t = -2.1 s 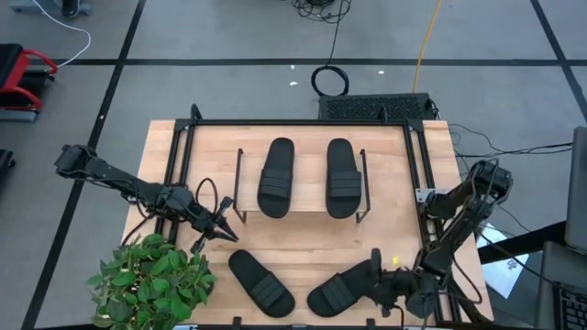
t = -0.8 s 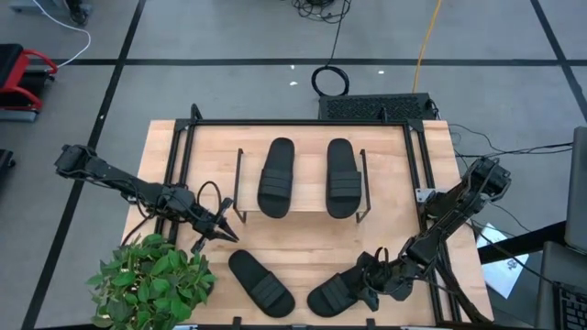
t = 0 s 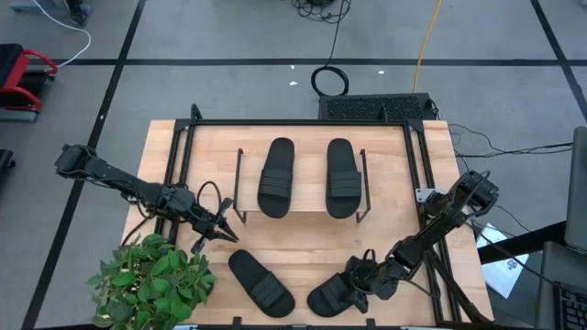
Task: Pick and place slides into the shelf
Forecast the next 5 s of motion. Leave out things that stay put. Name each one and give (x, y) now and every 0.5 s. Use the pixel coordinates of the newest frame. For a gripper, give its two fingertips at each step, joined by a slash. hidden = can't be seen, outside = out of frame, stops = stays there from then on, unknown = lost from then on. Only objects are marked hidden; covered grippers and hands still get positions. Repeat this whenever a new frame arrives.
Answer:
black slide sandal: (343, 288) (341, 283) (341, 282) (340, 280) (341, 276) (336, 277) (326, 282) stops
robot's left gripper: (238, 240)/(237, 242) (238, 240)/(237, 242) (239, 239)/(238, 240) (239, 239)/(238, 240) (240, 238)/(239, 239) (240, 238)/(239, 239) (240, 236)/(239, 238) (243, 233)/(242, 235) (272, 239)/(272, 240) (307, 264)/(307, 264) (324, 287)/(324, 288)
robot's right gripper: (337, 300)/(339, 291) (339, 299)/(339, 298) (347, 303)/(347, 303) (348, 294)/(348, 294) (342, 290)/(342, 289) (340, 293)/(335, 283) (339, 289)/(333, 277) (341, 286)/(335, 277) (332, 265)/(331, 263) (334, 239)/(334, 239) (343, 234)/(343, 234)

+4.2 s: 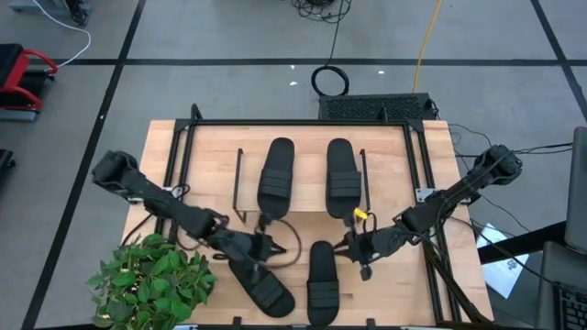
black slide sandal: (323, 283) (323, 283) (323, 283) (323, 283) (323, 283) (323, 282) (324, 278) (326, 271) (326, 258) (330, 235) (334, 219)
robot's left gripper: (287, 251)/(287, 251) (317, 272)/(317, 272) (324, 296)/(323, 300) (322, 294)/(315, 315) (326, 293)/(317, 318) (327, 287)/(319, 309) (326, 282)/(322, 300) (325, 287)/(325, 287) (327, 268)/(327, 268) (332, 245)/(332, 245) (335, 230)/(335, 230)
robot's right gripper: (329, 253)/(328, 251) (339, 231)/(339, 231) (343, 235)/(343, 235) (343, 235)/(343, 235) (343, 235)/(343, 235) (343, 235)/(343, 235) (343, 235)/(343, 235) (344, 237)/(344, 237) stops

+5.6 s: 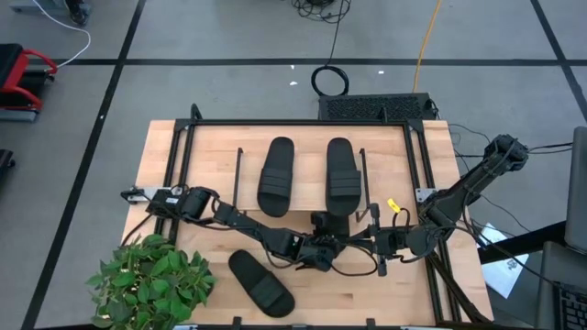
robot's left gripper: (336, 232)/(336, 234) (338, 246)/(337, 253) (333, 260)/(333, 260) (328, 244)/(328, 244) (330, 266)/(330, 266) (309, 273)/(309, 273) (282, 255)/(282, 255) (269, 242)/(269, 242) (267, 240)/(267, 240) (267, 241)/(267, 241) (259, 263)/(259, 263)
robot's right gripper: (345, 241)/(345, 241) (346, 243)/(346, 243) (346, 243)/(346, 243) (346, 243)/(346, 243) (346, 244)/(346, 244) (364, 269)/(364, 269) (355, 281)/(355, 281) (319, 293)/(316, 285) (294, 307)/(289, 289) (289, 301)/(284, 284) (289, 300)/(284, 282)

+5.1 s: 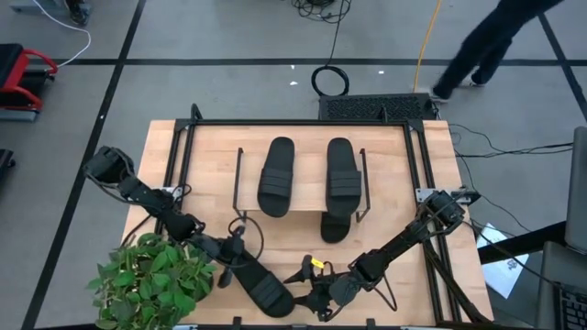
black slide sandal: (261, 284) (261, 284) (261, 284) (261, 284) (265, 286) (278, 279) (289, 266) (293, 260) (298, 259) (298, 261) (299, 269)
robot's left gripper: (258, 266)/(258, 266) (258, 265)/(257, 269) (258, 271)/(254, 284) (256, 275)/(255, 285) (267, 290)/(265, 300) (274, 294)/(274, 295) (290, 272)/(290, 272) (296, 264)/(296, 264) (306, 273)/(306, 273) (306, 278)/(306, 278) (303, 282)/(303, 283)
robot's right gripper: (289, 300)/(284, 282) (303, 285)/(301, 274) (311, 270)/(311, 270) (315, 261)/(315, 261) (315, 262)/(315, 262) (316, 263)/(316, 263) (316, 271)/(316, 270) (315, 275)/(310, 267) (317, 267)/(313, 260) (313, 263)/(310, 256) (308, 268)/(308, 268)

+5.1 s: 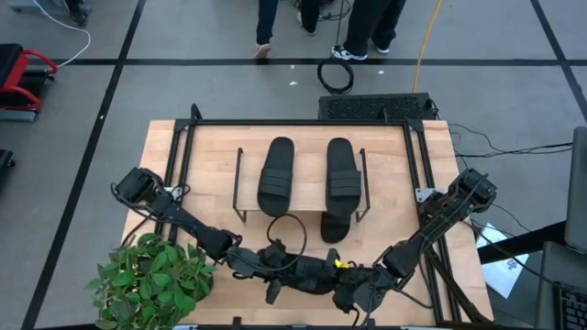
black slide sandal: (299, 271) (309, 278) (318, 270) (307, 255) (296, 241) (293, 220) stops
green potted plant: (152, 284) (152, 284) (130, 286) (125, 286) (119, 287) stops
robot's left gripper: (303, 282)/(303, 283) (296, 297)/(293, 305) (273, 283)/(273, 284) (259, 279)/(258, 280) stops
robot's right gripper: (310, 269)/(310, 269) (326, 274)/(326, 274) (333, 266)/(333, 266) (330, 264)/(330, 264) (309, 241)/(309, 241) (308, 224)/(308, 224) (308, 231)/(308, 229) (307, 246)/(307, 237) (320, 241)/(320, 240) (328, 240)/(328, 240) (322, 243)/(322, 243)

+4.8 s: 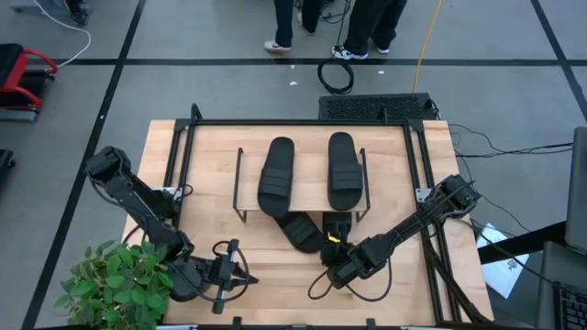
green potted plant: (119, 287) (119, 287) (127, 286) (145, 284) (149, 281) (154, 279) stops
robot's left gripper: (258, 283)/(258, 283) (258, 283)/(258, 283) (260, 282)/(260, 284) (272, 275)/(272, 276) (273, 252)/(273, 252) (290, 253)/(290, 253) (301, 240)/(301, 240) (296, 247)/(296, 247) (300, 240)/(300, 243) (297, 235)/(297, 249) (293, 229)/(294, 244)
robot's right gripper: (326, 241)/(326, 241) (314, 247)/(314, 247) (315, 246)/(315, 246) (321, 258)/(321, 258) (337, 261)/(337, 261) (344, 253)/(344, 253) (357, 252)/(357, 252) (363, 263)/(363, 263) (362, 257)/(362, 257) stops

